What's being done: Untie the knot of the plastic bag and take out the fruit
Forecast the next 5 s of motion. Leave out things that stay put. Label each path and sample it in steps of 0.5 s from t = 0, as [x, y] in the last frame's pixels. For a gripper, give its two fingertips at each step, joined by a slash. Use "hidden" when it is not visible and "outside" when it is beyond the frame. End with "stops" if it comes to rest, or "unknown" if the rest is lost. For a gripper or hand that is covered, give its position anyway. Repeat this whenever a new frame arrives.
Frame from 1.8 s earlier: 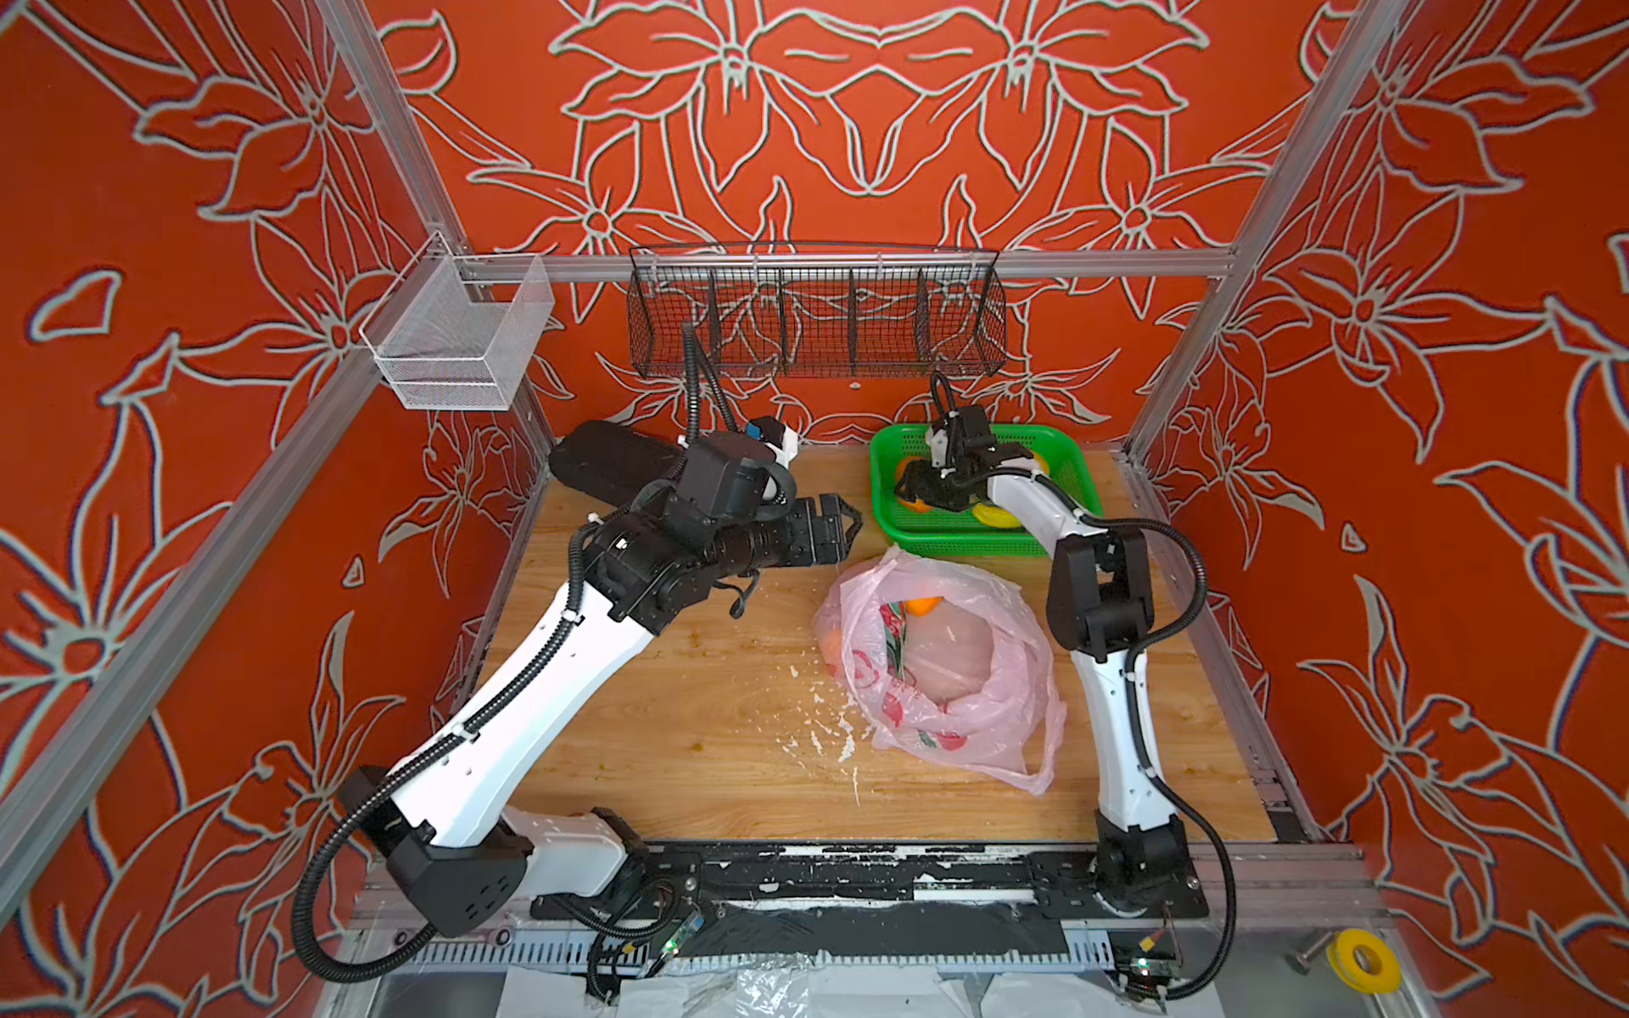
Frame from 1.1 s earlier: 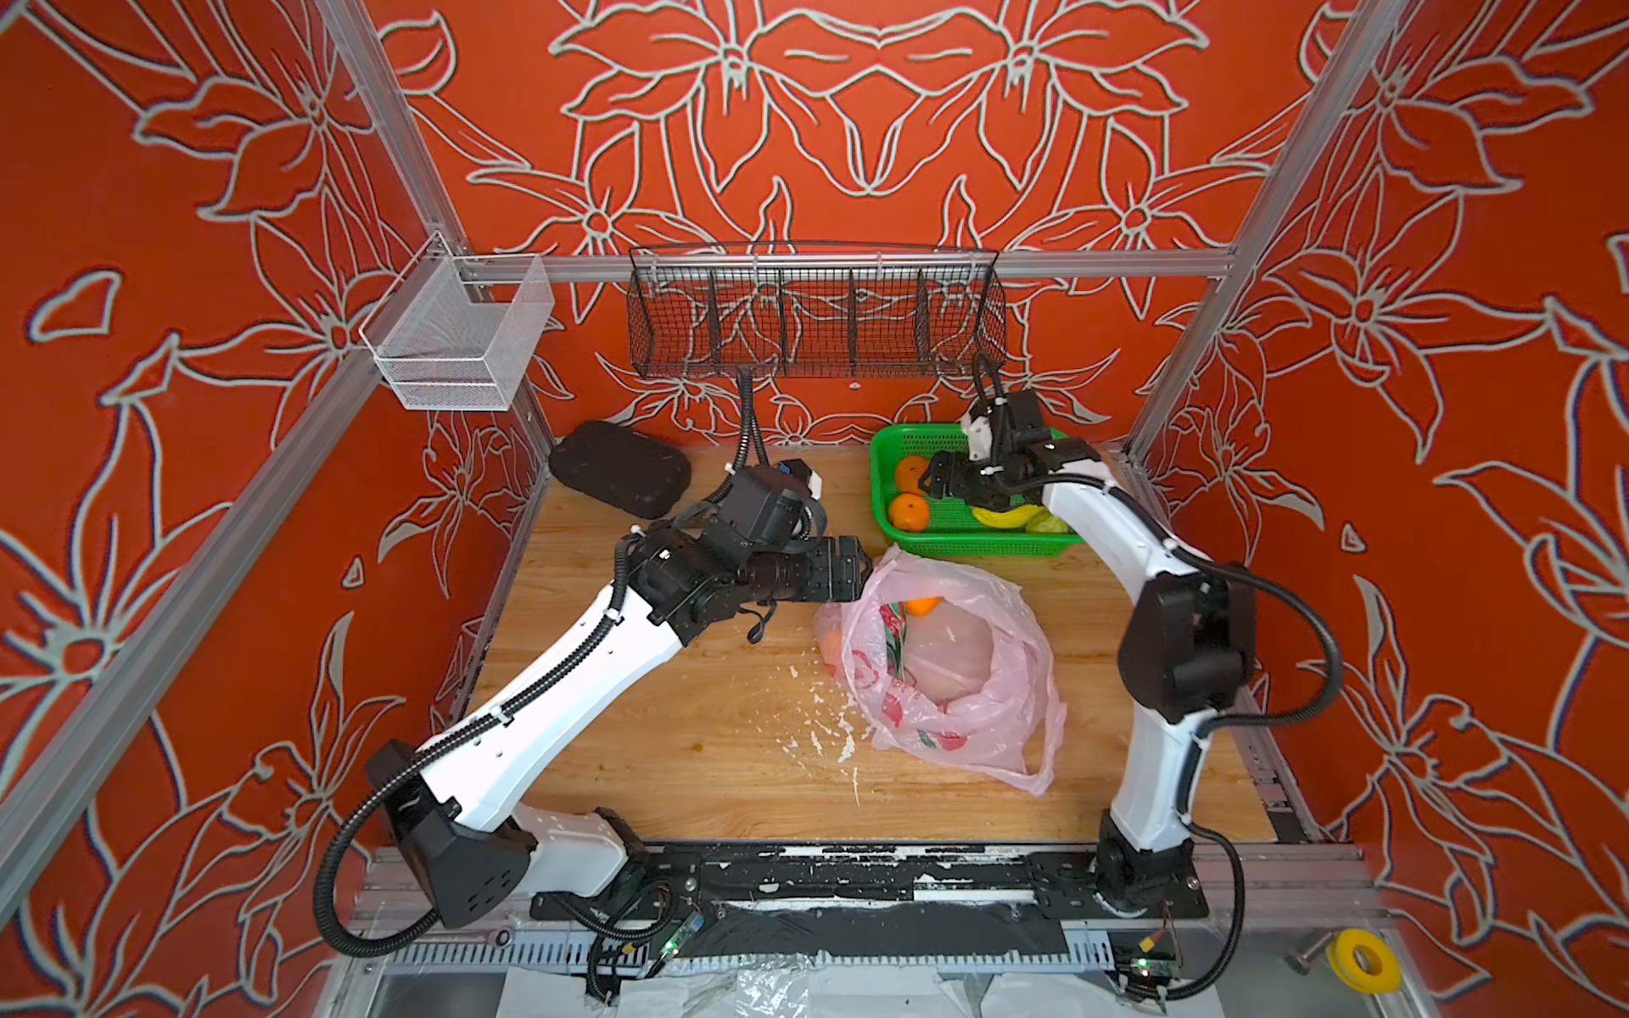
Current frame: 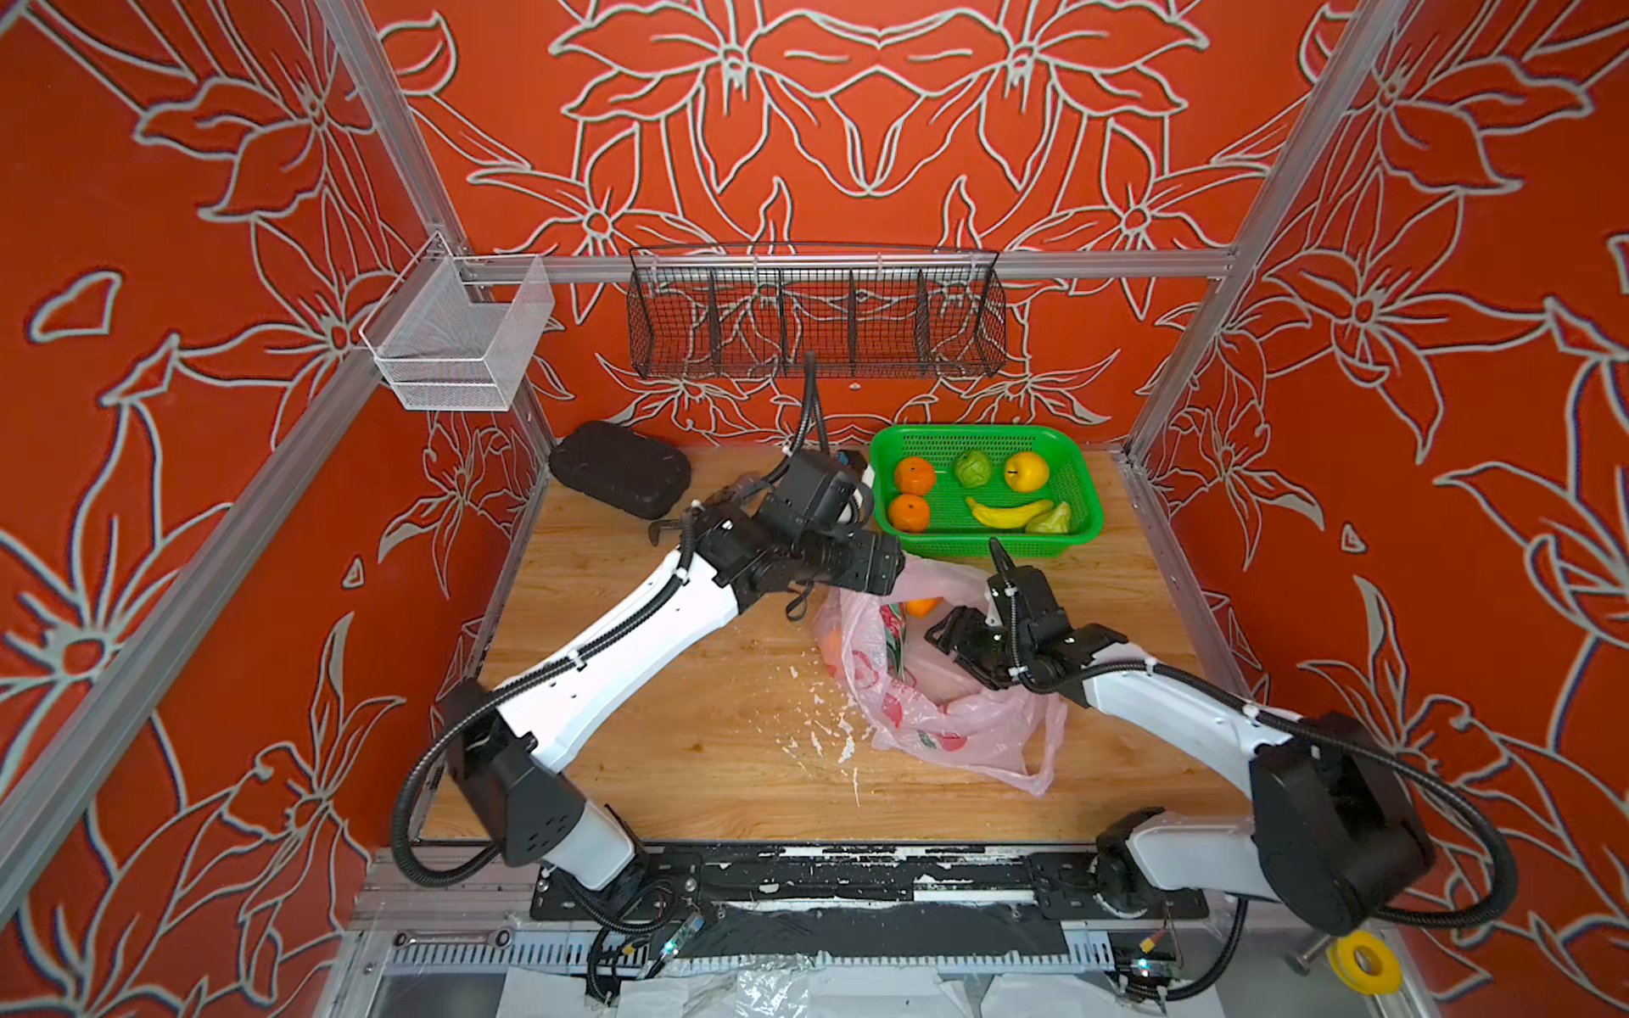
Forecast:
orange: [919, 601] [919, 601] [919, 606] [916, 595] [916, 593] [916, 593] [926, 602] [937, 611] [954, 604] [976, 582] [1001, 526]
left gripper: [906, 560]/[893, 588] [947, 570]/[926, 590] [926, 583]/[916, 590] [927, 557]/[920, 565] [932, 557]/[924, 565] [932, 557]/[924, 565] [930, 559]/[922, 567] [927, 561]/[920, 569] [927, 556]/[914, 573] [929, 545]/[904, 580] [924, 578]/[894, 614]
right gripper: [939, 618]/[929, 641] [944, 618]/[934, 641] [944, 608]/[932, 629] [931, 582]/[916, 605] [926, 580]/[913, 604] [926, 575]/[924, 606] [932, 585]/[936, 617] [939, 596]/[949, 628] [952, 591]/[966, 624] [971, 574]/[989, 604] [1001, 516]/[1016, 548]

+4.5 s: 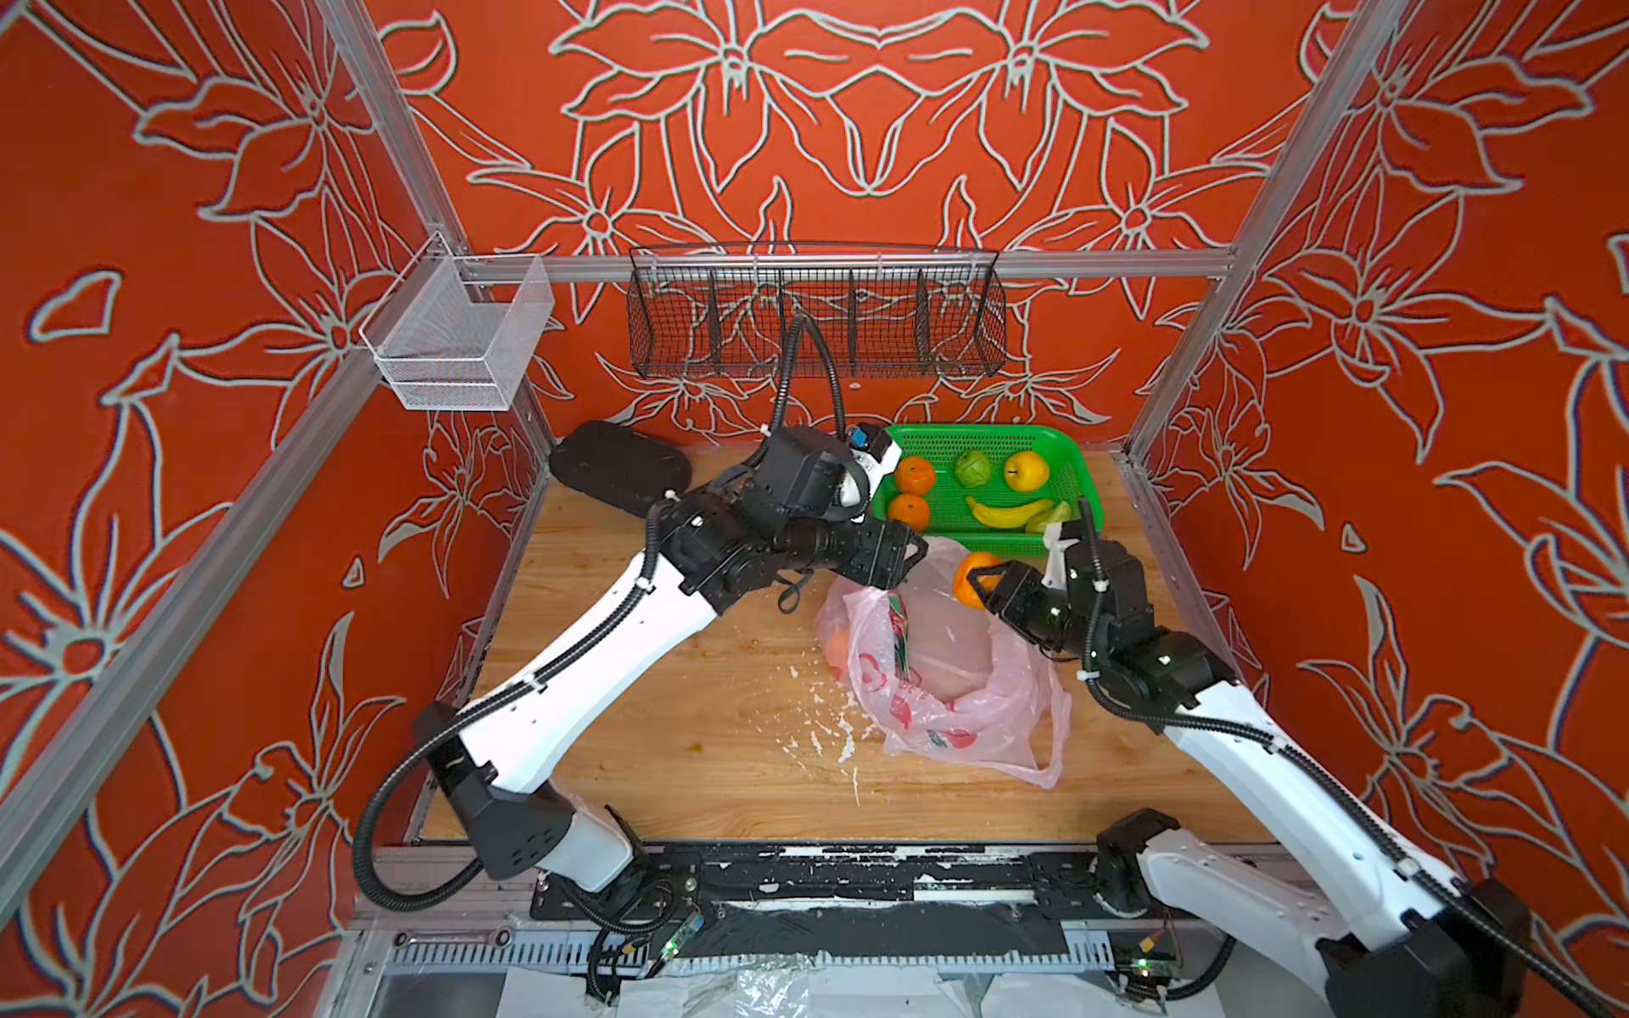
orange: [977, 580] [1003, 522] [980, 481] [959, 473] [949, 489] stops
left gripper: [929, 545]/[904, 580] [924, 580]/[893, 616] [937, 550]/[906, 583] [922, 499]/[897, 531] [916, 484]/[893, 512] [908, 507]/[887, 535] [893, 568]/[876, 597] [881, 625]/[866, 657] [878, 638]/[867, 663] [862, 636]/[855, 653] [842, 645]/[837, 660]
right gripper: [972, 573]/[990, 603] [1003, 512]/[1018, 545] [982, 468]/[998, 501] [961, 460]/[975, 491] [949, 473]/[967, 504] [965, 461]/[986, 506] [993, 459]/[1021, 502] [989, 521]/[1016, 557] [926, 606]/[948, 642] [896, 624]/[910, 657] [880, 615]/[889, 647]

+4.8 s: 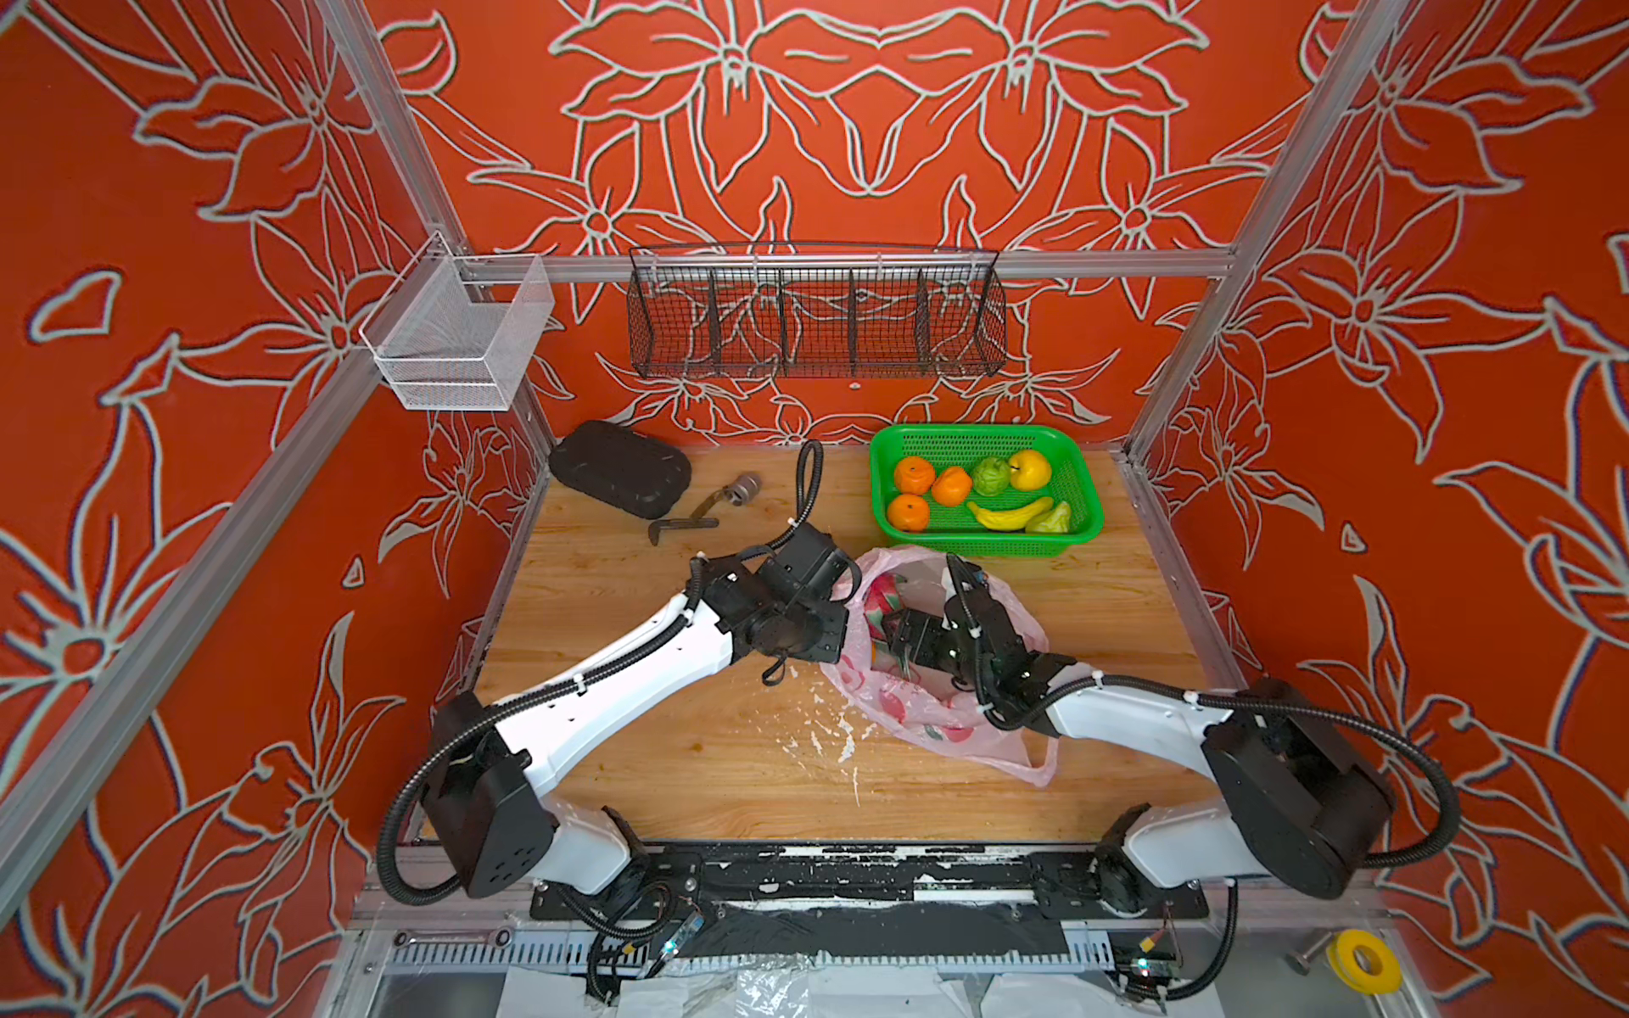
pink plastic bag: [939, 659] [938, 649] [933, 643] [929, 639] [929, 651] [924, 678] [921, 692] stops
pink dragon fruit: [881, 601] [879, 602] [876, 602] [871, 598] [882, 604] [893, 612] [894, 628] [904, 644] [926, 632] [935, 618] [944, 608]
left gripper: [845, 641]/[840, 657] [837, 653]/[832, 667] [831, 661]/[825, 674] [825, 669]/[820, 682] [825, 665]/[820, 678] [836, 646]/[830, 661] [847, 633]/[841, 651] [865, 602]/[860, 620] [869, 619]/[856, 645] [865, 653]/[837, 694] [857, 607]/[834, 650]
right gripper: [886, 618]/[896, 652] [868, 607]/[874, 638] [855, 603]/[861, 633] [846, 611]/[853, 639] [854, 617]/[867, 645] [876, 630]/[897, 661] [881, 651]/[907, 681] [889, 670]/[920, 696] [910, 658]/[940, 685] [917, 641]/[948, 666] [927, 635]/[962, 660]

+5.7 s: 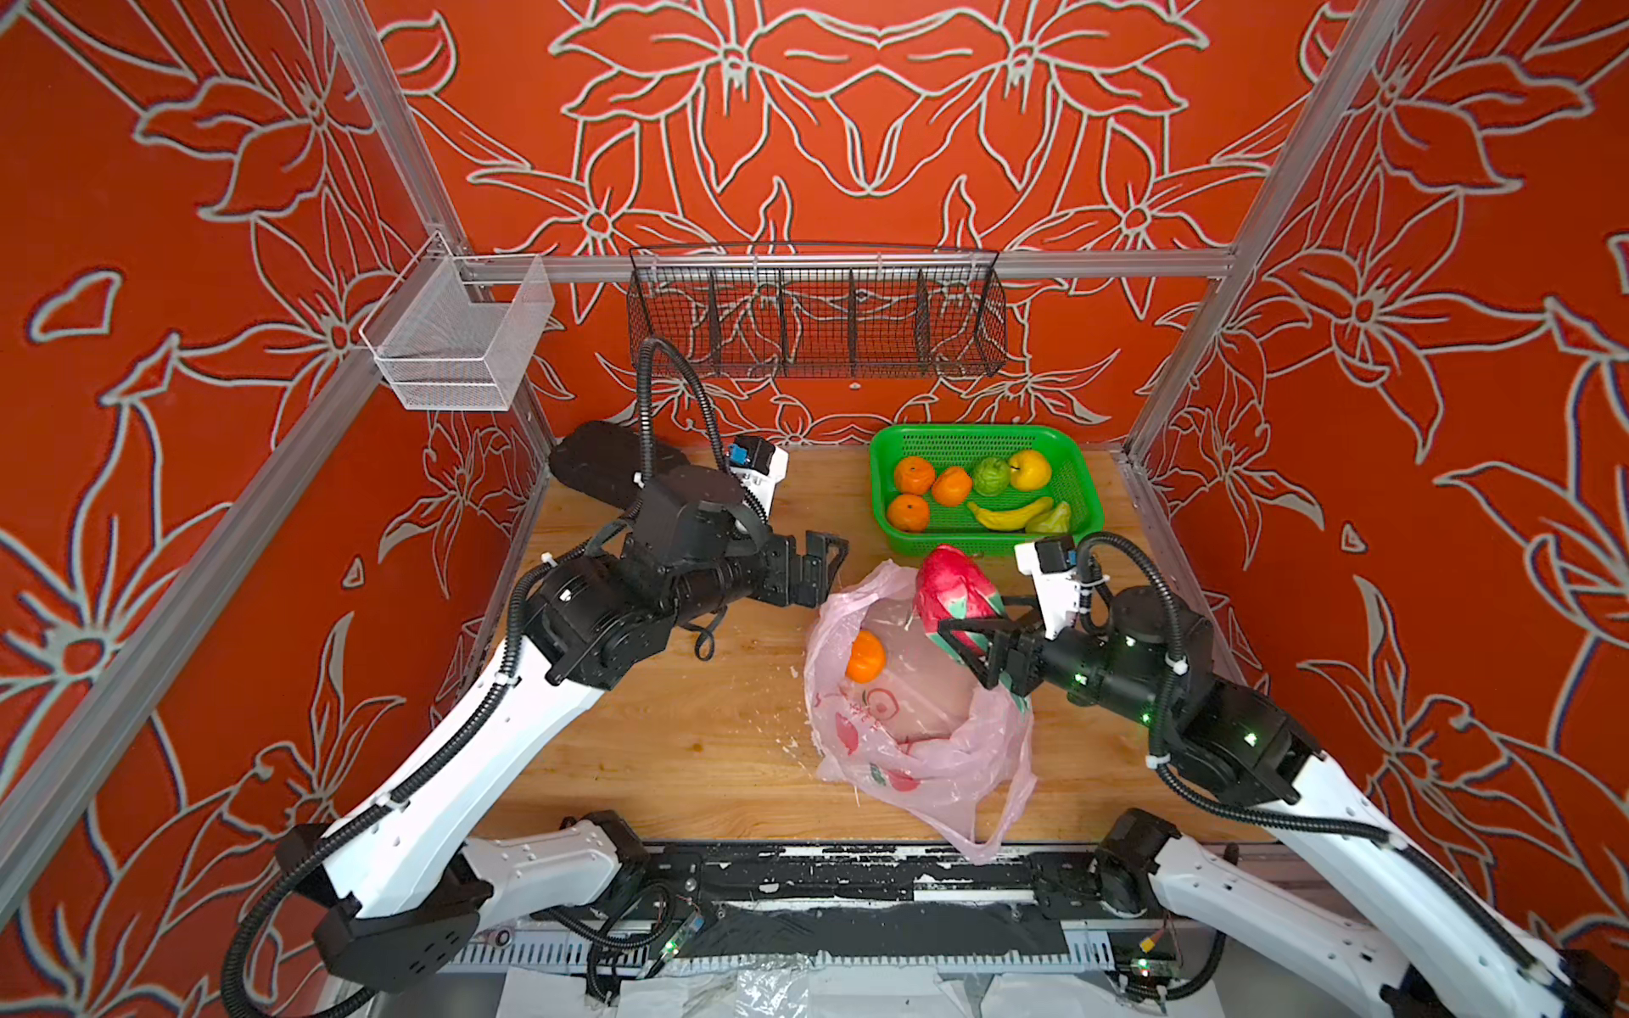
pink dragon fruit: [957, 596] [996, 506] [1019, 485] [1009, 481] [1002, 494] stops
left gripper: [848, 545]/[830, 590] [861, 531]/[840, 571] [864, 502]/[842, 534] [858, 471]/[836, 502] [847, 458]/[826, 491] [835, 458]/[817, 487] [837, 468]/[817, 496] [830, 523]/[807, 557] [835, 632]/[812, 671] [847, 688]/[826, 728] [843, 695]/[828, 728]
right gripper: [939, 626]/[980, 652] [973, 520]/[1005, 548] [994, 480]/[1020, 510] [989, 471]/[1006, 503] [981, 484]/[997, 512] [978, 486]/[997, 518] [995, 466]/[1018, 501] [1012, 440]/[1016, 473] [982, 533]/[1009, 571] [933, 662]/[968, 700] [891, 700]/[919, 758]

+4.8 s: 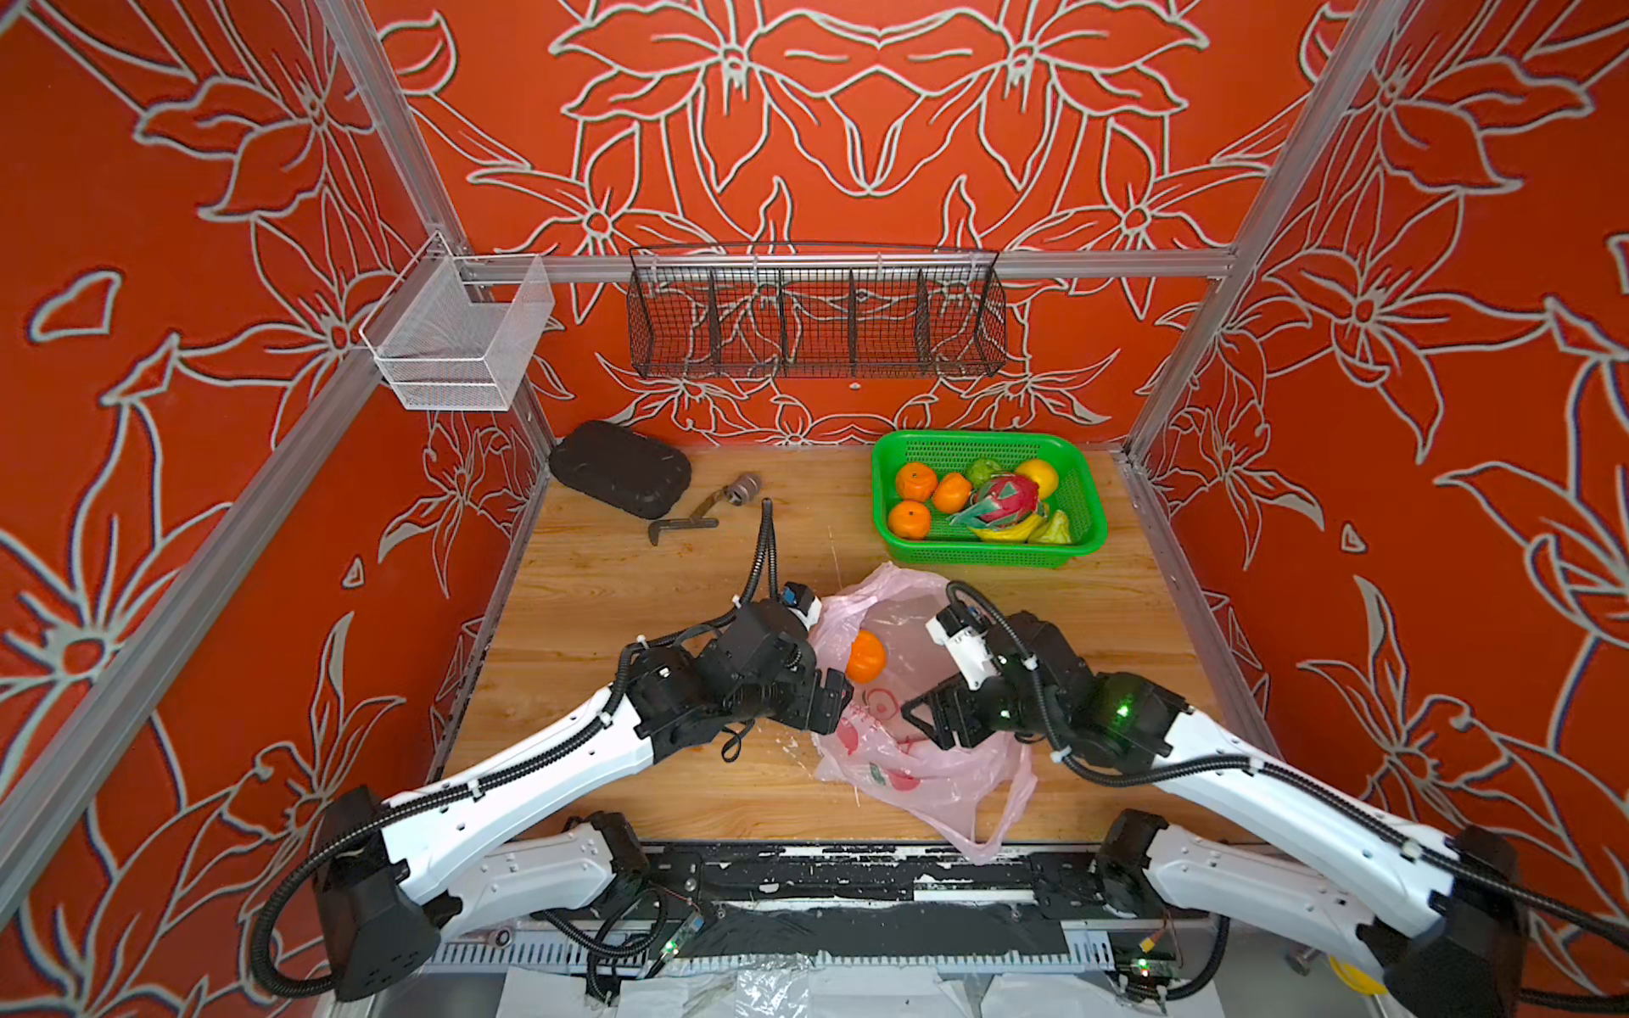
pink plastic bag: [919, 700] [915, 708] [909, 718] [908, 708] [907, 691] [900, 681] [894, 669] stops
orange: [863, 657] [865, 657] [865, 659] [863, 655] [856, 646] [847, 640] [843, 629] [846, 629] [865, 637] [898, 627] [931, 578]
left gripper: [853, 690]/[835, 728] [829, 702]/[818, 728] [812, 720]/[804, 741] [814, 715]/[807, 735] [814, 713]/[807, 733] [808, 715]/[803, 735] [807, 715]/[800, 736] [810, 712]/[803, 732] [825, 699]/[818, 721] [842, 680]/[829, 714] [831, 644]/[812, 691]
right gripper: [904, 708]/[939, 743] [872, 688]/[888, 779] [878, 730]/[911, 776] [861, 690]/[882, 730] [843, 654]/[853, 690] [830, 646]/[837, 682] [825, 634]/[835, 668] [826, 635]/[843, 666] [846, 644]/[872, 676] [878, 636]/[910, 671] [911, 587]/[942, 626]

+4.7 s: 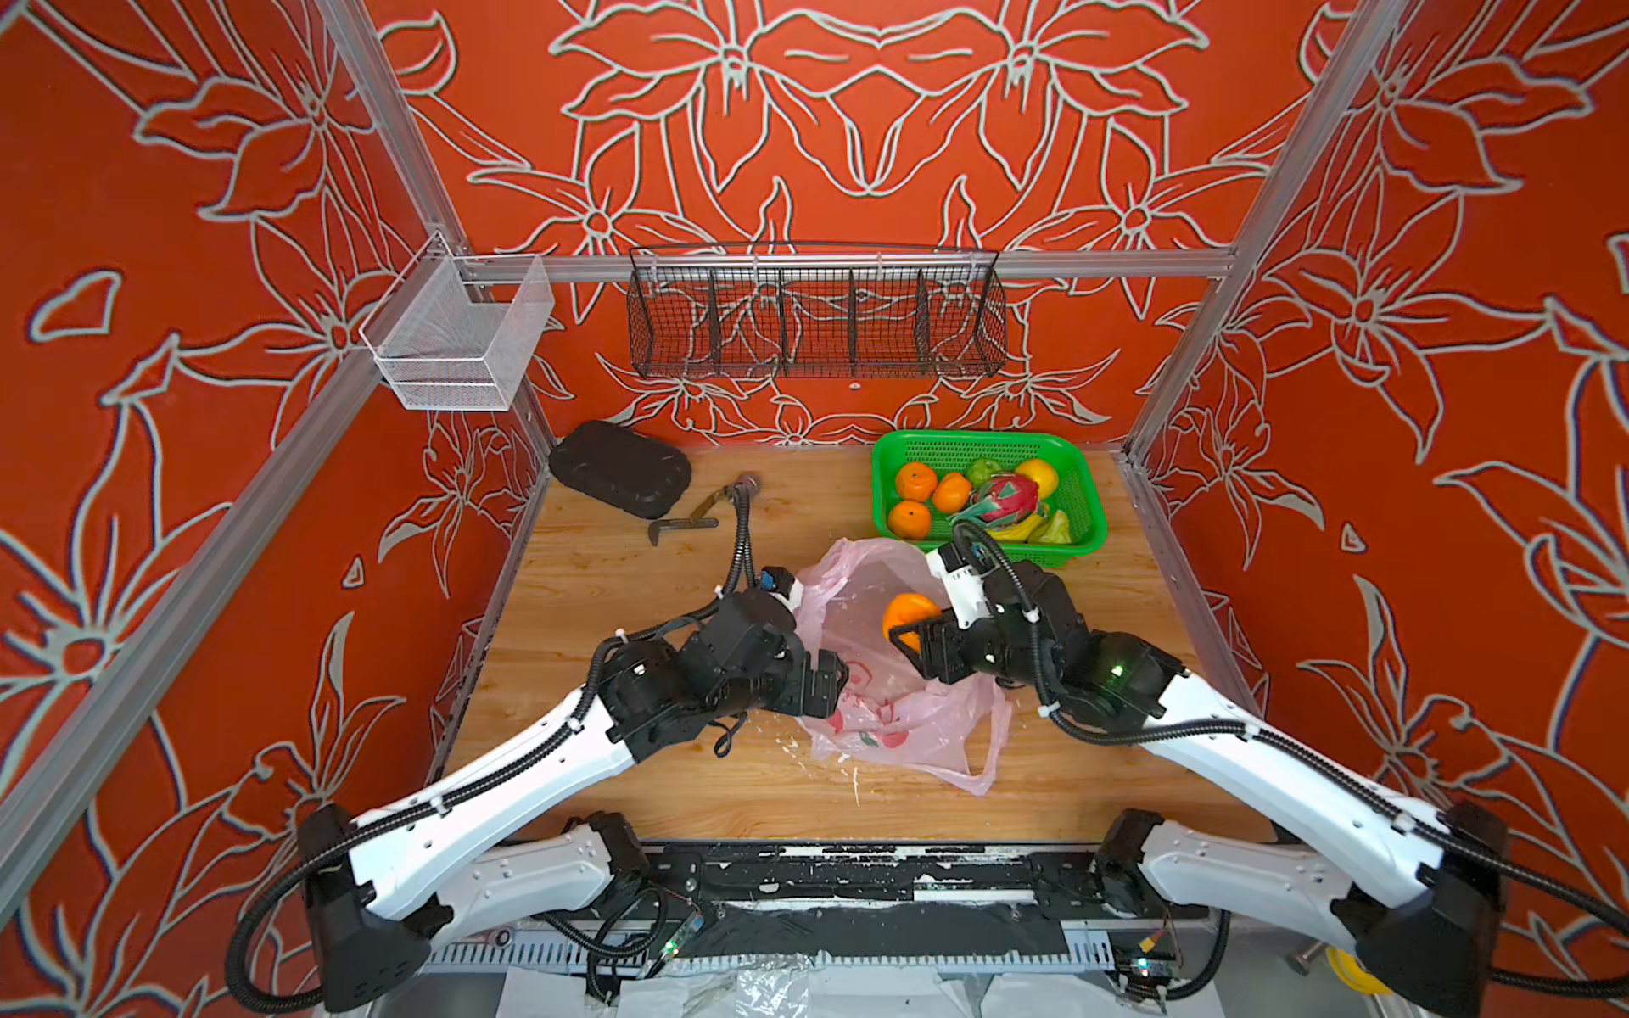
orange: [911, 621] [944, 550] [935, 524] [926, 499] [917, 478] stops
left gripper: [848, 672]/[832, 713] [820, 626]/[799, 677] [846, 566]/[826, 609] [872, 506]/[854, 541] [892, 461]/[874, 489] [883, 474]/[867, 502] [840, 497]/[828, 528] [778, 532]/[772, 565] [731, 596]/[728, 627] [711, 640]/[710, 672] [705, 631]/[705, 661]
right gripper: [891, 631]/[924, 667] [924, 557]/[954, 598] [921, 525]/[938, 561] [918, 492]/[922, 524] [913, 464]/[906, 493] [899, 458]/[891, 489] [946, 495]/[940, 527] [1012, 559]/[1008, 590] [1034, 615]/[1030, 648] [1030, 607]/[1026, 642] [1031, 601]/[1026, 637]

